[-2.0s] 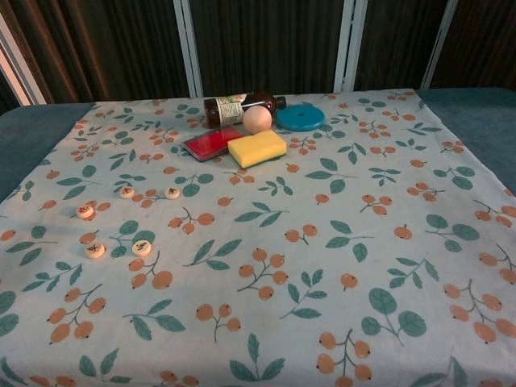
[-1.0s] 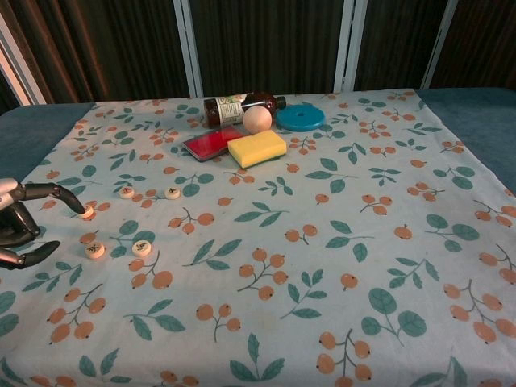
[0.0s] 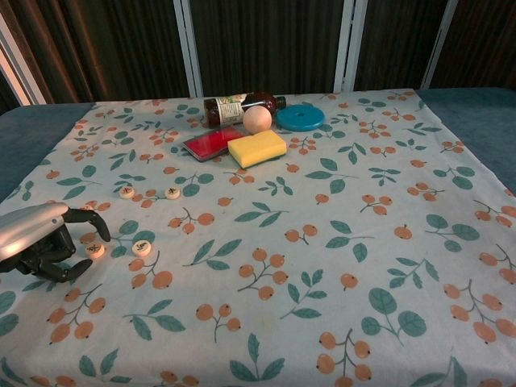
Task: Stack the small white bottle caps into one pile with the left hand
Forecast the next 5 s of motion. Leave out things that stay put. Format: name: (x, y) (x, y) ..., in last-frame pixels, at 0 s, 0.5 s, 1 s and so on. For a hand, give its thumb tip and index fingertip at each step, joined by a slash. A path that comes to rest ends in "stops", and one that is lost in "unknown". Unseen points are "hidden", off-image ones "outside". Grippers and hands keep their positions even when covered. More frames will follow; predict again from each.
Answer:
round cream piece with dark character: (95, 250) (95, 250) (93, 248) (89, 206) (87, 200) (82, 205) (83, 207) (83, 207) (83, 207) hidden hidden
left robot hand: (90, 261)/(108, 239) (92, 260)/(105, 244) (90, 257)/(102, 242) (88, 214)/(97, 200) (86, 208)/(95, 194) (82, 212)/(90, 199) (82, 213)/(91, 199) (86, 216)/(99, 197) (106, 248)/(127, 224) (139, 255)/(156, 230) (137, 253)/(153, 231)

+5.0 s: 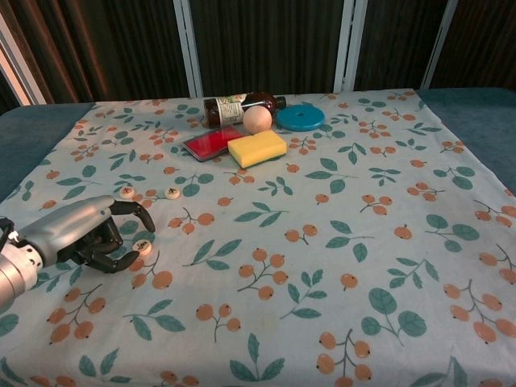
round cream piece with dark character: (143, 248) (143, 248) (138, 241) (101, 184) (85, 193) (81, 198) stops
left robot hand: (137, 253)/(153, 231) (138, 258)/(152, 241) (135, 251)/(147, 235) (100, 191)/(107, 178) (85, 200)/(92, 188) (80, 206)/(88, 193) (79, 208)/(89, 194) (85, 198)/(95, 179) (124, 190)/(133, 171) (132, 193)/(139, 177) (125, 198)/(132, 182)

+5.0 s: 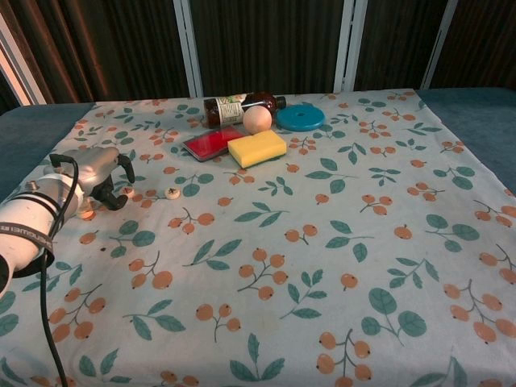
round cream piece with red character: (127, 193) (127, 193) (128, 191) (124, 185) (94, 177) (90, 188) (87, 190) (84, 193) (83, 196) (83, 196) hidden
left robot hand: (125, 198)/(132, 182) (124, 199)/(131, 185) (125, 199)/(130, 186) (122, 192)/(127, 179) (89, 185)/(96, 170) (85, 195)/(92, 181) (82, 198)/(90, 184) (79, 201)/(86, 188) (79, 202)/(87, 188) (98, 199)/(108, 183) (143, 198)/(151, 179)

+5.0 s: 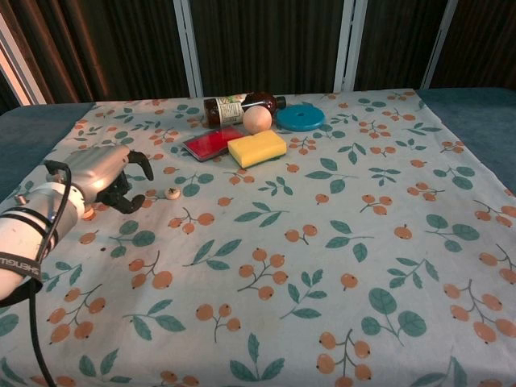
round cream piece with dark character: (173, 193) (173, 193) (173, 193) (173, 193) (170, 186) (135, 153) (89, 173) (82, 182) (78, 188) stops
left robot hand: (143, 198)/(151, 179) (162, 203)/(169, 185) (171, 199)/(177, 184) (169, 201)/(175, 187) (168, 194)/(173, 180) (131, 161)/(138, 147) (85, 181)/(92, 166) (79, 190)/(86, 175) (74, 195)/(82, 181) (74, 198)/(81, 184) (75, 197)/(85, 181)

